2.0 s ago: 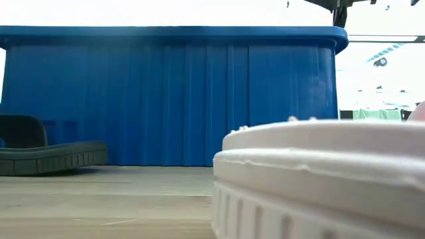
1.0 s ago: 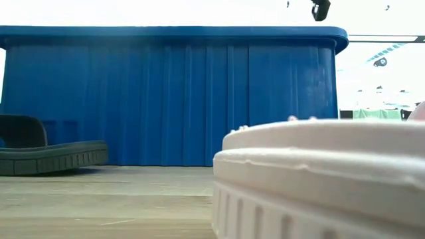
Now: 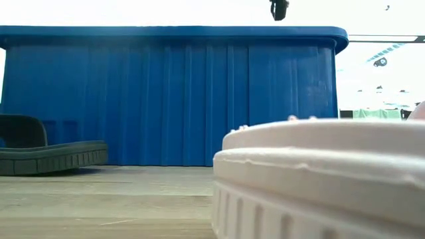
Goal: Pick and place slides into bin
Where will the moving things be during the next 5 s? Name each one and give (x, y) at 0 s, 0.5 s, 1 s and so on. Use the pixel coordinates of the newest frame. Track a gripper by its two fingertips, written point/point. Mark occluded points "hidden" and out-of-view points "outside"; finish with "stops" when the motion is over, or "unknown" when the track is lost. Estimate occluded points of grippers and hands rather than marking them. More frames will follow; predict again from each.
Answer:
pale lavender slide: hidden hidden hidden hidden hidden (248, 1) (249, 1) (247, 2) (241, 2) (233, 2) (225, 3)

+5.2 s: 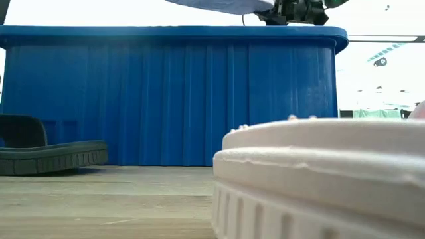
blue plastic bin: (170, 95) (170, 95) (170, 95) (170, 95) (170, 95) (170, 95) (170, 95) (170, 95) (169, 95) (163, 95) (161, 95)
pale lavender slide: (222, 3) (218, 2) hidden (165, 6) (148, 24) hidden hidden hidden hidden hidden hidden
left gripper: outside outside outside outside (161, 19)/(150, 23) (152, 54)/(142, 58) (147, 61)/(137, 64) (142, 75)/(132, 79) (139, 91)/(129, 95) (136, 99)/(126, 102) (135, 99)/(125, 102)
right gripper: (253, 0)/(252, 12) (248, 0)/(247, 18) outside outside outside (264, 1)/(266, 3) (257, 4)/(259, 14) (254, 6)/(256, 19) stops

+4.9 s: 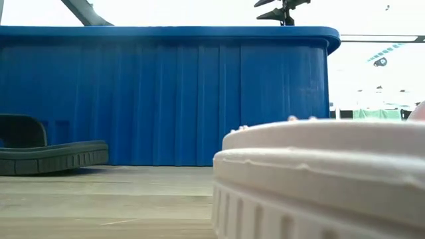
blue plastic bin: (163, 95) (157, 95) (151, 95) (146, 95) stops
left gripper: (134, 100)/(124, 103) (141, 96)/(128, 100) (140, 97)/(124, 100) (137, 99)/(118, 102) (145, 96)/(124, 99) (145, 73)/(124, 76) (142, 68)/(126, 71) (144, 80)/(132, 84) (143, 92)/(133, 95) (138, 98)/(128, 102) (139, 98)/(129, 101)

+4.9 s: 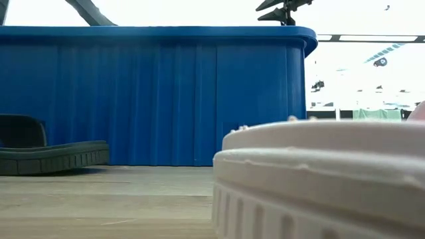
left gripper: (137, 98)/(127, 102) (149, 95)/(139, 98) (138, 98)/(128, 101) (129, 100)/(120, 103) (131, 69)/(120, 72) (104, 12)/(78, 13) outside outside outside outside outside
right gripper: (256, 10)/(257, 20) (256, 10)/(257, 20) (256, 11)/(257, 19) (256, 10)/(258, 18) (257, 9)/(258, 17) (257, 9)/(258, 17) (259, 2)/(260, 7) outside outside outside (362, 0)/(361, 2)

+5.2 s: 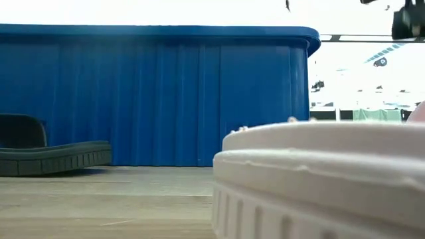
pale pink slide: (345, 183) (345, 183) (345, 183) (345, 183) (345, 183) (345, 183) (345, 183) (344, 184) (335, 195) (329, 198) (322, 200)
right gripper: (362, 0)/(361, 2) (362, 19)/(359, 51) (370, 66)/(369, 102) (371, 77)/(374, 112) (408, 68)/(420, 110) outside outside outside outside outside outside

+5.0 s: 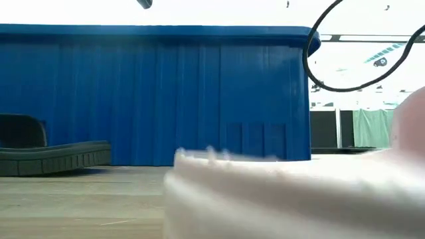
pale pink slide: (322, 200) (305, 43) hidden hidden hidden hidden (210, 0) (224, 1) (226, 2) (223, 0) (218, 0)

